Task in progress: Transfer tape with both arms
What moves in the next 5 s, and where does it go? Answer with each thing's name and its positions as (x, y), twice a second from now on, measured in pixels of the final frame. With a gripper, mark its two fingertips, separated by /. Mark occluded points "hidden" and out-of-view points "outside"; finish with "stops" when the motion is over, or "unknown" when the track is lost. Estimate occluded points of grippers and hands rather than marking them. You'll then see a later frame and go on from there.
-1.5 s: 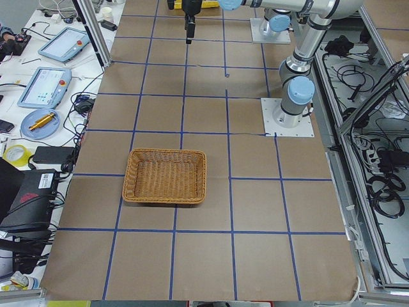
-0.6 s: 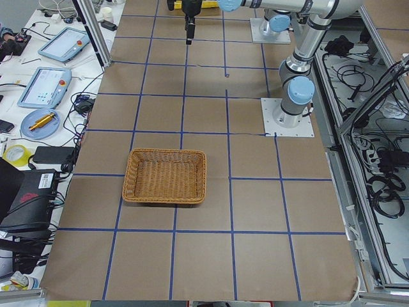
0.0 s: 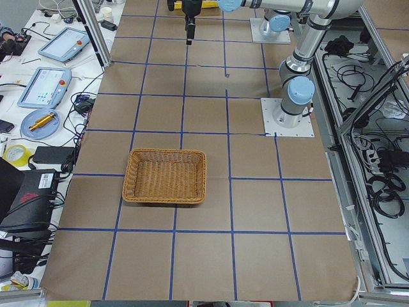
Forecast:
robot's right gripper: outside outside (196, 0)/outside (195, 1)/outside outside outside outside outside outside outside outside

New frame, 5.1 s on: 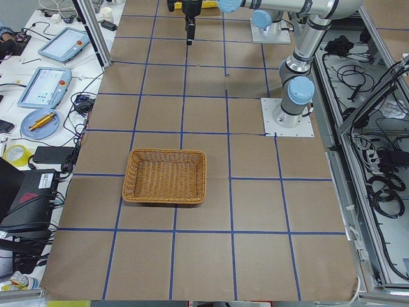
yellow tape roll: hidden hidden (176, 15) (173, 38) (176, 49) (179, 60) stops
robot's left gripper: (189, 46)/(187, 33) (189, 46)/(187, 33) (189, 46)/(187, 33) (189, 46)/(187, 33) (189, 46)/(187, 33) (189, 46)/(187, 33) (189, 46)/(187, 34) (188, 46)/(187, 33) (184, 51)/(183, 39) (177, 58)/(177, 47) (177, 70)/(177, 59)
robot's right gripper: outside outside (170, 25)/(173, 24) (166, 48)/(169, 47) (168, 56)/(171, 56) (171, 61)/(174, 60) (170, 61)/(178, 58) (160, 33)/(171, 27) outside outside (178, 4)/outside

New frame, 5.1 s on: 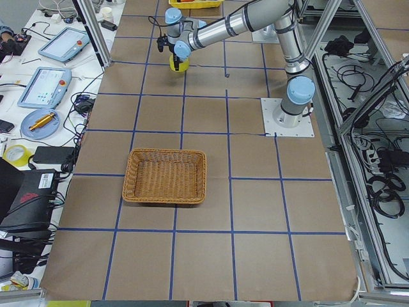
yellow tape roll: (179, 62) (174, 63) (169, 63) (166, 91) (167, 122) (169, 146) (169, 157) (170, 169) (170, 177) stops
robot's left gripper: (177, 71)/(177, 61) (178, 71)/(178, 68) (172, 69)/(172, 67) (164, 97)/(164, 93) (166, 144)/(167, 140) (167, 172)/(169, 168) (167, 180)/(169, 174) (158, 161)/(163, 144) (162, 82)/(165, 68) (182, 42)/(183, 29) (191, 44)/(190, 32)
robot's right gripper: (179, 4)/outside (179, 1)/outside outside outside outside outside outside outside stops

